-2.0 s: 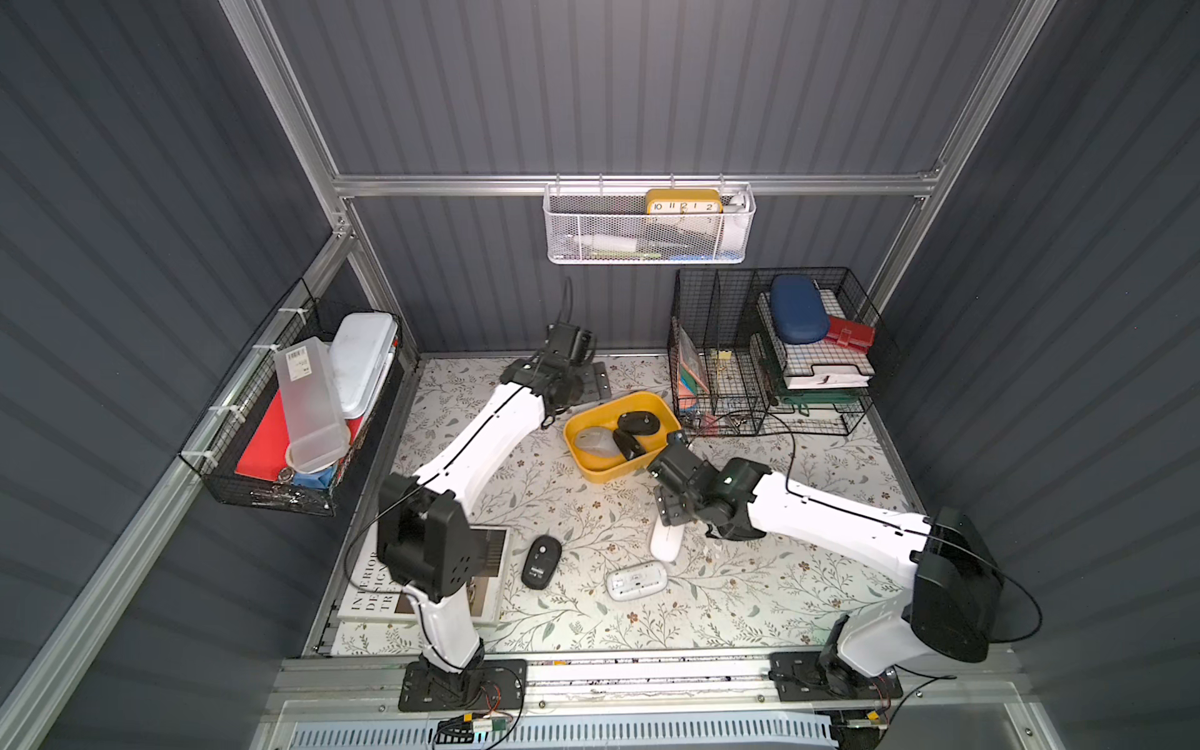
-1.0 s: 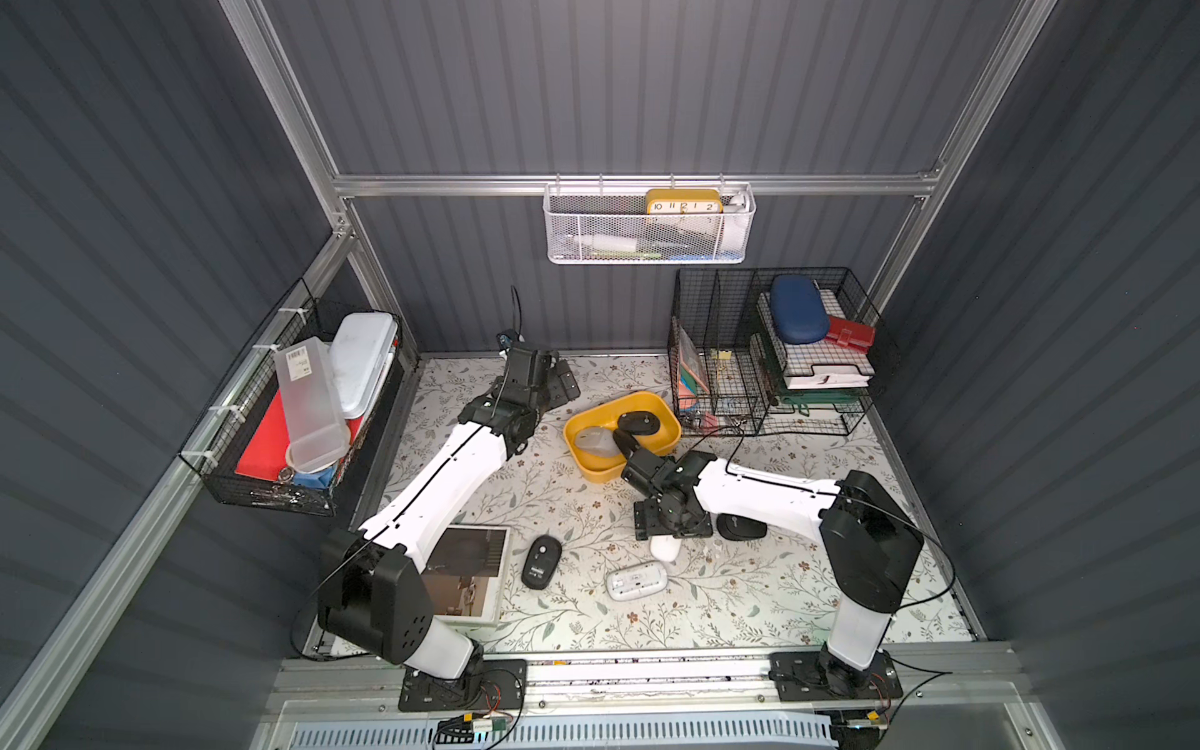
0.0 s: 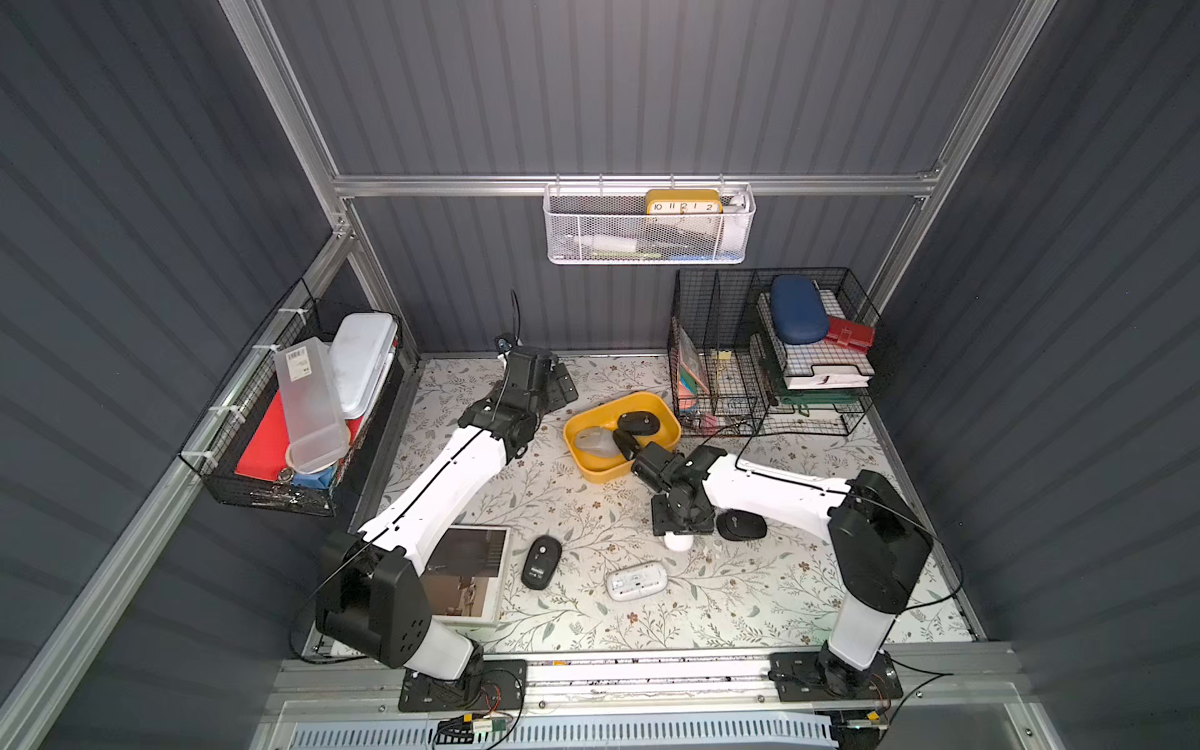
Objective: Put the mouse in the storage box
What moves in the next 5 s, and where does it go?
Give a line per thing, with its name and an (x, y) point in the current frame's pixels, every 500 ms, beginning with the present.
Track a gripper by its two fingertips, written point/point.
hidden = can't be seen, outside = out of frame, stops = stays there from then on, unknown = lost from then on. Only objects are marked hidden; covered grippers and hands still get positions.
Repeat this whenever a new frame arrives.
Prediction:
white mouse: (679, 529) (628, 440) (600, 439) (598, 446) (597, 451) (596, 454) hidden (596, 454) stops
robot's left gripper: (517, 394)/(561, 376) (493, 389)/(539, 366) (485, 391)/(531, 367) (483, 394)/(529, 369) (486, 394)/(531, 370) (540, 397)/(585, 388) (670, 434)/(708, 456) (713, 479)/(741, 514) (730, 493)/(754, 531) (730, 506)/(750, 541) (736, 511)/(749, 535)
robot's right gripper: (663, 527)/(691, 525) (624, 461)/(646, 443) (601, 447)/(614, 425) (602, 457)/(612, 434) (600, 462)/(614, 430) (668, 399)/(703, 383) (749, 414)/(786, 427) (790, 410)/(825, 432) (796, 415)/(829, 439) stops

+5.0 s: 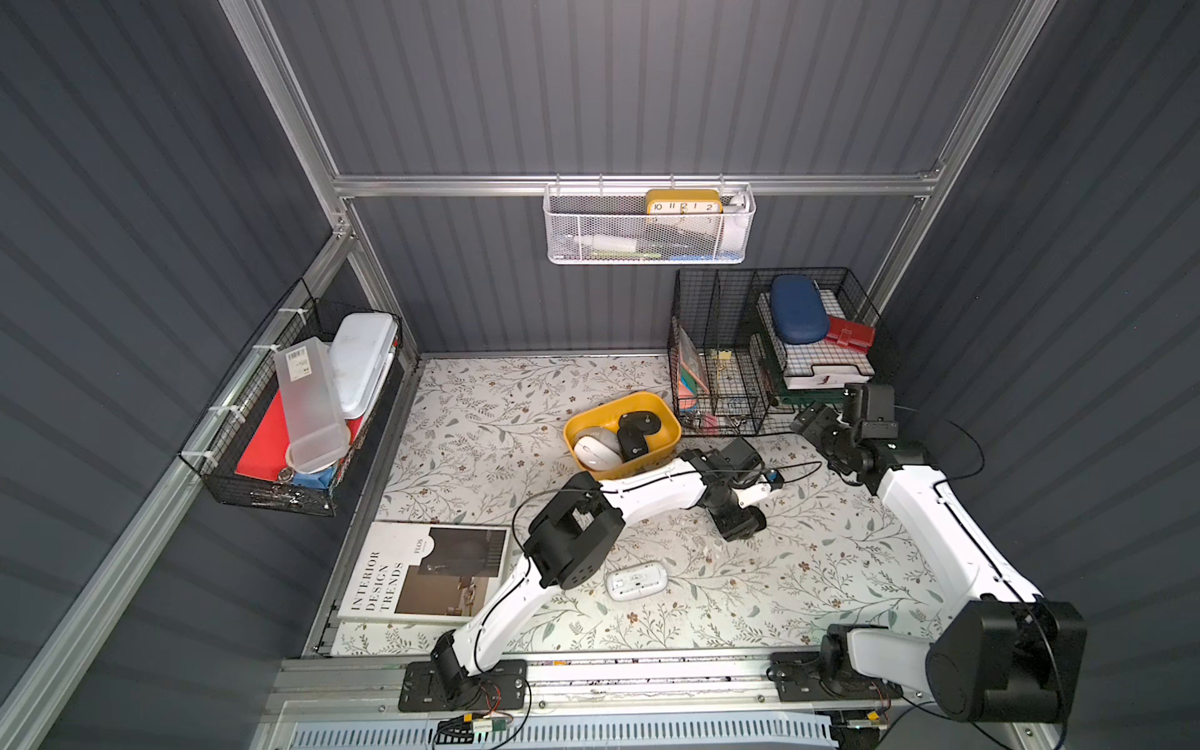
rounded black mouse: (741, 523) (723, 507) (664, 419) (640, 435) stops
robot's left gripper: (736, 511)/(749, 535) (718, 503)/(734, 525) (654, 406)/(677, 419) (634, 433)/(656, 442) (637, 430)/(659, 439) (632, 428)/(664, 441) (561, 379)/(607, 379) (509, 380)/(558, 368) (503, 385)/(551, 370) stops
robot's right gripper: (798, 416)/(831, 441) (798, 417)/(830, 442) (783, 422)/(814, 445) (746, 439)/(781, 452) (732, 438)/(770, 445) (724, 447)/(763, 448) (654, 520)/(685, 493) (638, 620)/(651, 576) (629, 614)/(636, 571) (634, 597)/(637, 568) (631, 568)/(634, 556)

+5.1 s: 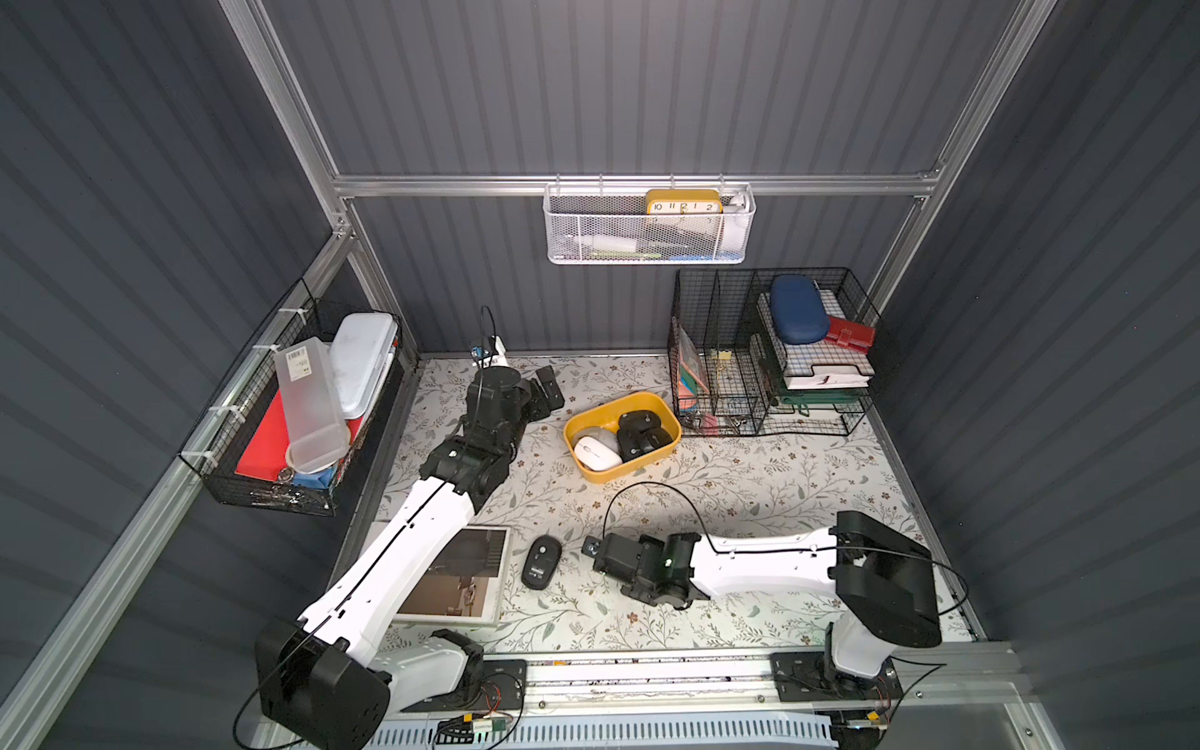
robot's left gripper: (500, 384)/(548, 369) (500, 389)/(547, 371) (488, 391)/(535, 372) (487, 393)/(535, 373) (488, 392)/(535, 373) (488, 393)/(536, 373) (547, 410)/(594, 393) (576, 557)/(626, 548) (536, 573)/(580, 550) (534, 559)/(577, 535) (533, 564)/(574, 545)
robot's right gripper: (635, 566)/(639, 554) (649, 487)/(659, 481) (613, 417)/(623, 418) (610, 428)/(619, 430) (612, 424)/(628, 429) (620, 416)/(642, 422) (644, 412)/(672, 414) (672, 434)/(701, 433) (687, 444)/(717, 442) stops

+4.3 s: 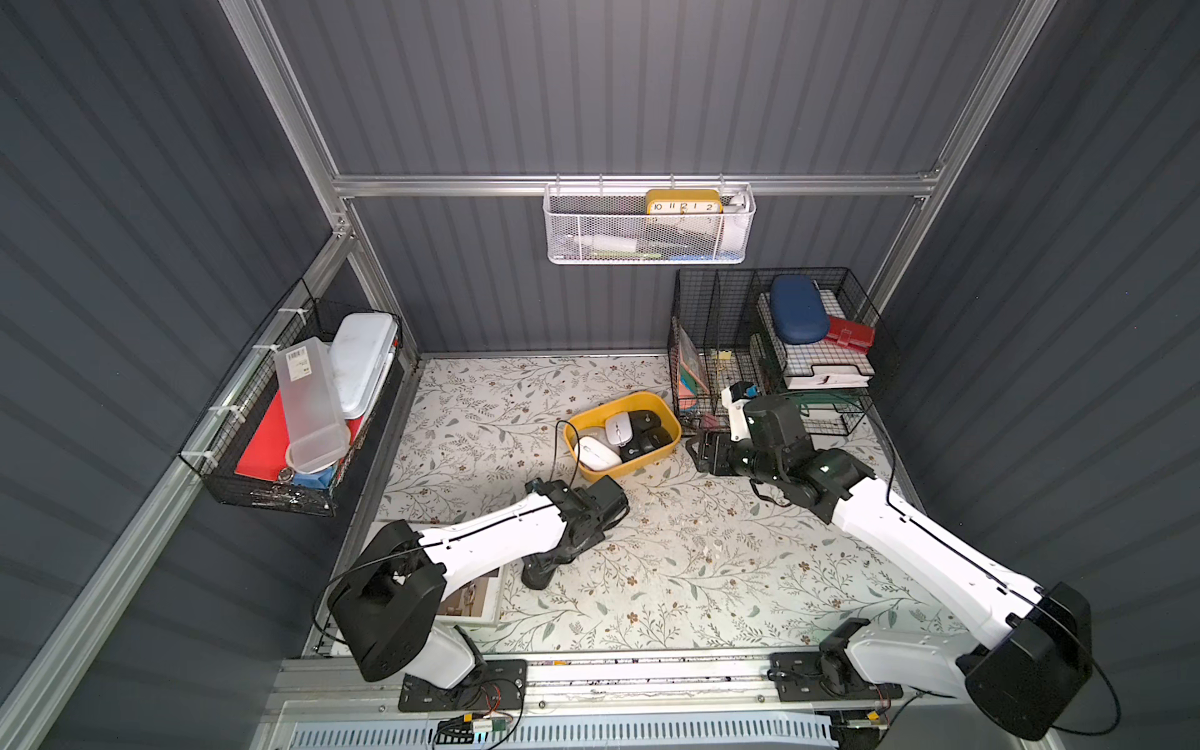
black mouse with label: (542, 561) (543, 559) (543, 558) (543, 556) (541, 550) (540, 546) hidden hidden (634, 411) (641, 414) (647, 414)
robot's left gripper: (536, 557)/(578, 533) (534, 561)/(576, 540) (538, 560)/(570, 547) (537, 558)/(574, 542) (533, 553)/(564, 536) (530, 543)/(550, 534) (561, 518)/(574, 511) (615, 385)/(627, 378) (632, 402)/(642, 396) (645, 407)/(654, 401) (642, 410)/(657, 402)
robot's right gripper: (687, 444)/(718, 443) (687, 445)/(718, 444) (693, 445)/(724, 444) (695, 445)/(727, 444) (698, 447)/(729, 445) (700, 448)/(731, 446) (704, 448)/(737, 446) (719, 445)/(754, 442) stops

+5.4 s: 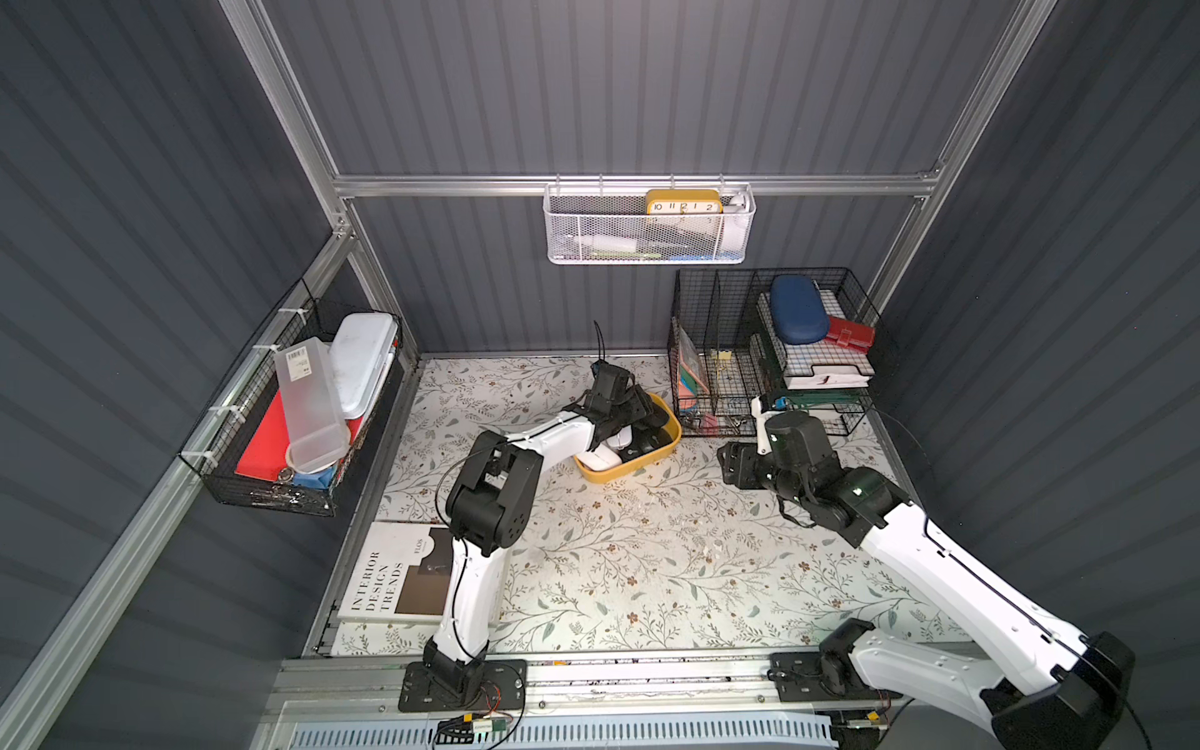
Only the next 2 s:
robot's left gripper: (629, 411)/(650, 400) (568, 362)/(607, 342) (458, 389)/(498, 361) (406, 431)/(447, 403) (420, 424)/(464, 408)
robot's right gripper: (718, 452)/(753, 450) (734, 431)/(776, 429) (763, 408)/(817, 414) (782, 431)/(833, 439) (781, 455)/(828, 461)

